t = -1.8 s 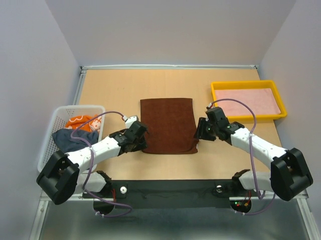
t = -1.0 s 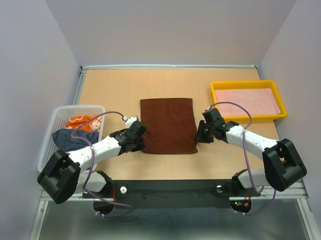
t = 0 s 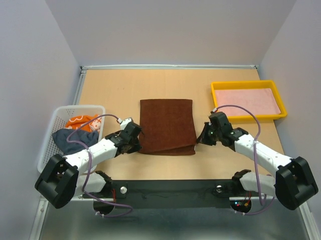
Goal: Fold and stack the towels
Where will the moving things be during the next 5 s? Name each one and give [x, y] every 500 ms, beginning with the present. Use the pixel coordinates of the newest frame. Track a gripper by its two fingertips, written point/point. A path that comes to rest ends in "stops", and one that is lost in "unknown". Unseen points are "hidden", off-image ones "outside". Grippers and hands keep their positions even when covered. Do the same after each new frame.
robot's left gripper: [138, 148]/[138, 148] [137, 149]/[137, 149] [133, 143]/[144, 140] [183, 141]/[188, 145] [196, 151]/[202, 161] [198, 154]/[202, 165] [197, 157]/[199, 163] [194, 159]/[194, 159] stops
robot's right gripper: [196, 141]/[196, 141] [198, 154]/[201, 155] [197, 131]/[202, 131] [199, 110]/[202, 111] [199, 108]/[203, 110] [197, 106]/[202, 109] [196, 106]/[201, 109] [195, 105]/[200, 108] [194, 105]/[198, 108] stops

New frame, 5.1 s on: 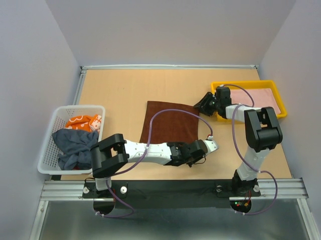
robot's left gripper: [194, 157]/[194, 157] [193, 163]/[193, 163] [197, 163]/[198, 165] [192, 145]/[203, 156] [154, 137]/[158, 138] [149, 152]/[153, 152] [141, 135]/[155, 134] [133, 111]/[147, 114] [137, 104]/[150, 109] [140, 107]/[149, 111] [140, 110]/[145, 112]
robot's right gripper: [194, 106]/[198, 110] [196, 104]/[200, 108] [196, 104]/[201, 107] [197, 99]/[207, 103] [195, 113]/[198, 113] [195, 119]/[198, 119] [192, 105]/[200, 103] [188, 109]/[193, 106] [189, 110]/[191, 108] stops

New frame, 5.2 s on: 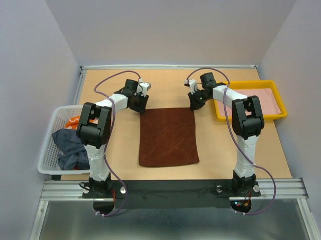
brown towel: [168, 137] [168, 134] [169, 123] [168, 122] [169, 128] [169, 131] [169, 131] [170, 131] [169, 131] [165, 130] [161, 130]
robot's left gripper: [141, 109]/[145, 111] [142, 108]/[142, 108] [140, 96]/[140, 96] [139, 100]/[139, 100] [139, 115]/[139, 115] [140, 125]/[140, 125] [142, 131]/[142, 131] [141, 130]/[141, 130] [138, 137]/[148, 136] [151, 132]/[156, 132] [147, 138]/[150, 137]
robot's right gripper: [191, 109]/[191, 109] [192, 106]/[192, 106] [193, 92]/[193, 92] [196, 95]/[196, 95] [198, 113]/[198, 113] [199, 119]/[199, 119] [200, 124]/[200, 124] [202, 123]/[202, 123] [198, 129]/[202, 128] [190, 130]/[193, 130] [192, 139]/[196, 139]

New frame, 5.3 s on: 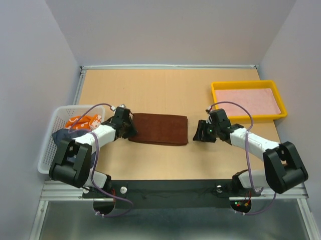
brown towel: [159, 130] [158, 129] [158, 129] [157, 129] [157, 129] [157, 129] [157, 130] [159, 130] [166, 125] [185, 115] [207, 106]
robot's left gripper: [133, 134]/[137, 133] [155, 126]/[170, 129] [177, 140]/[186, 149] [177, 137]/[185, 146] [182, 142]/[182, 142] [178, 139]/[178, 139] [181, 137]/[181, 137] [182, 137]/[183, 137] [176, 129]/[190, 135] [134, 103]/[151, 103] [125, 113]/[141, 112]
robot's right gripper: [192, 139]/[200, 140] [204, 126]/[219, 129] [206, 129]/[221, 133] [207, 129]/[222, 133] [205, 128]/[219, 133] [195, 125]/[207, 132] [184, 121]/[191, 130] [172, 125]/[177, 131] [176, 128]/[176, 128] [204, 99]/[204, 99] [226, 96]/[226, 96]

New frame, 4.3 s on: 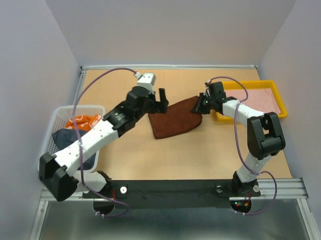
brown towel: [176, 119] [198, 109] [218, 101] [228, 97] [237, 99] [240, 99] [240, 99] [241, 99] stops
dark blue-grey towel: [76, 148] [76, 148] [76, 148] [76, 148] [76, 148] [76, 148] [76, 148] [76, 148] [76, 148] [76, 148] [79, 141]
robot's left gripper: [151, 101]/[168, 103] [125, 114]/[141, 114] [126, 113]/[142, 113] [127, 114]/[143, 114] [127, 115]/[143, 115] [128, 115]/[143, 115] [128, 115]/[143, 115] [126, 115]/[142, 115] [121, 112]/[137, 110] [90, 116]/[105, 106] [84, 141]/[94, 127]
robot's right gripper: [191, 111]/[191, 111] [218, 99]/[218, 99] [241, 91]/[241, 91] [252, 89]/[252, 89] [256, 90]/[256, 90] [259, 90]/[259, 90] [260, 89]/[260, 89] [260, 98]/[271, 96] [267, 87]/[283, 93] [222, 96]/[237, 101] [204, 105]/[217, 106]

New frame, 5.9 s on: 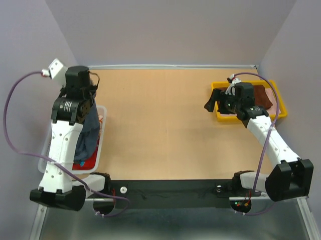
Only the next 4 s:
dark blue-grey towel: [85, 128] [145, 109] [169, 109] [169, 121] [169, 133] [169, 138] stops
robot's left gripper: [86, 86]/[86, 86] [152, 48]/[152, 48] [146, 139]/[158, 139] [166, 124]/[180, 125] [178, 112]/[188, 115] [182, 112]/[188, 114] [181, 111]/[184, 112] [180, 109]/[182, 109] [180, 108]/[181, 108]
robot's right gripper: [204, 106]/[218, 107] [207, 103]/[221, 104] [205, 108]/[219, 108] [200, 127]/[207, 127] [202, 131]/[209, 131] [201, 132]/[206, 133] [197, 133]/[202, 133] [201, 132]/[201, 132] [201, 132]/[201, 132]

